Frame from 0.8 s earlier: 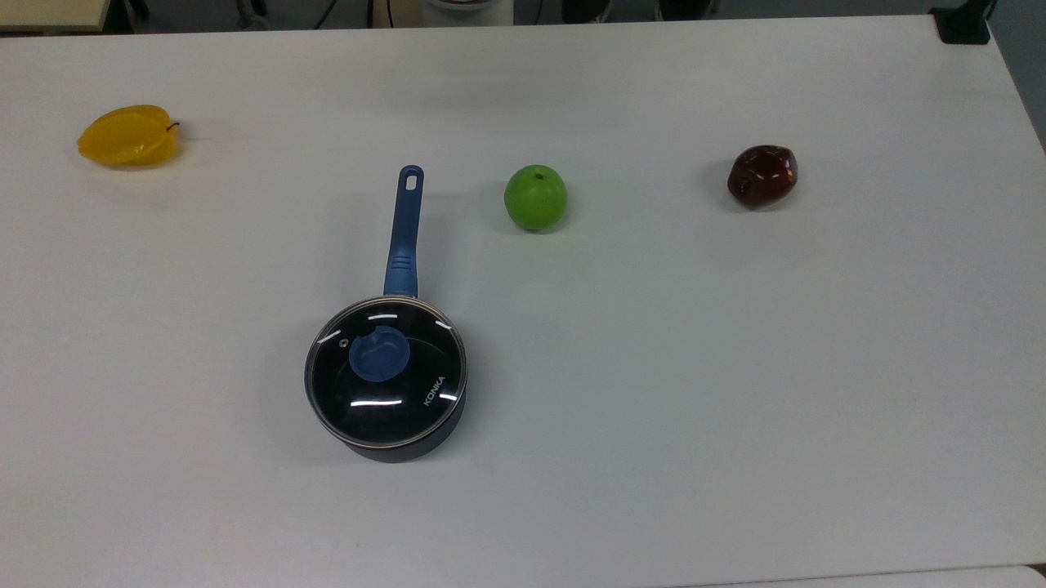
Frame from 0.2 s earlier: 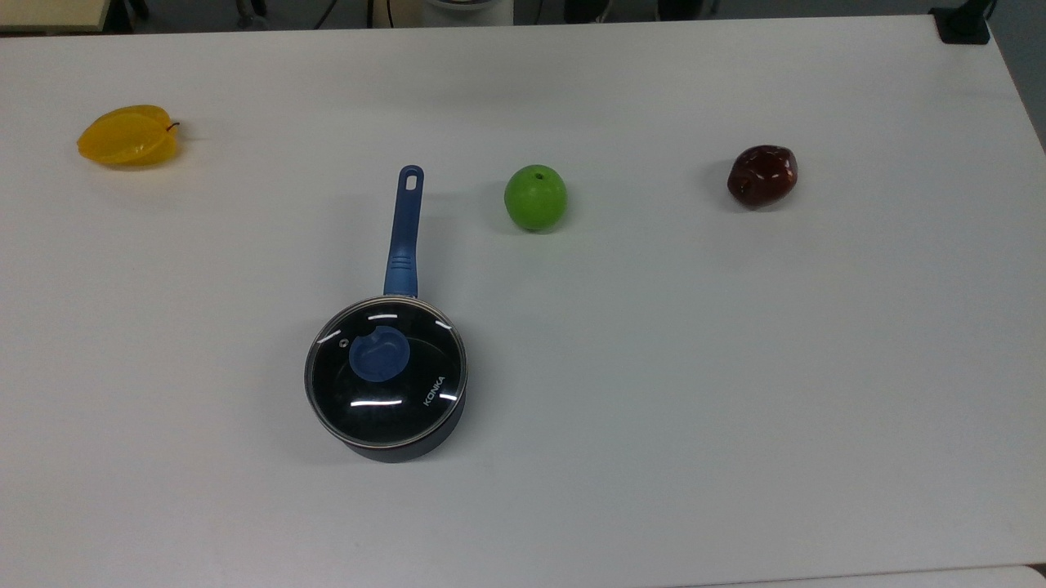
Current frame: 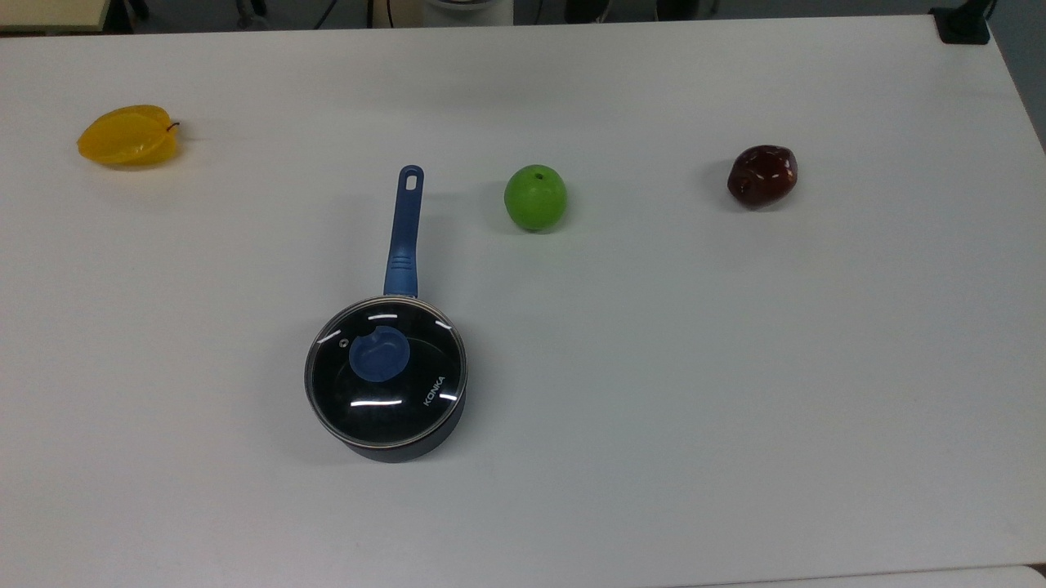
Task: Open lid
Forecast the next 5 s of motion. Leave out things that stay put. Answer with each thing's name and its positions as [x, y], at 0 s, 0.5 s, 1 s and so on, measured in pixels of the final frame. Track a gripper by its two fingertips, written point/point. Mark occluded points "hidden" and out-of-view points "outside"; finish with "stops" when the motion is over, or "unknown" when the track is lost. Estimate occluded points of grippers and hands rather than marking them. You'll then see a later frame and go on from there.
gripper: outside outside [301, 18]/[374, 46] [332, 154]/[388, 202] [331, 239]/[376, 298] [336, 274]/[374, 336] [343, 309]/[381, 371] [356, 322]/[394, 383] [363, 330]/[400, 387] [364, 343]/[391, 384] [352, 342]/[377, 381]

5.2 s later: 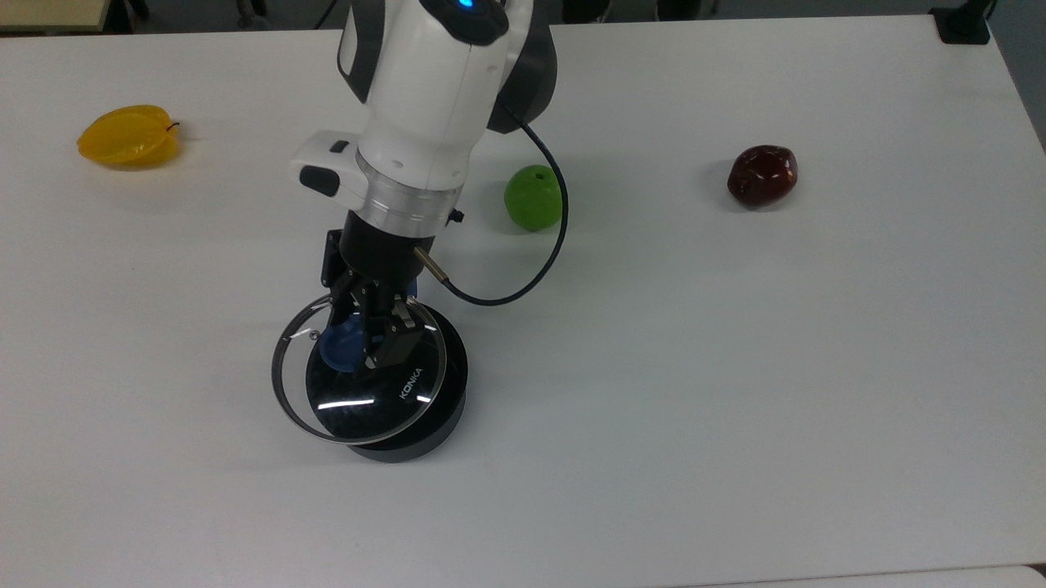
glass lid with blue knob: [358, 366] [260, 337] [167, 307] [139, 320] [159, 333] stops
gripper: [338, 335]/[363, 375] [239, 308]/[259, 349] [139, 281]/[152, 321] [117, 295]/[128, 332] [137, 309]/[149, 345] [137, 308]/[150, 346] [123, 298]/[138, 346] [142, 237]/[162, 298] [279, 126]/[337, 177] [372, 45]/[456, 71] [343, 13]/[430, 23]

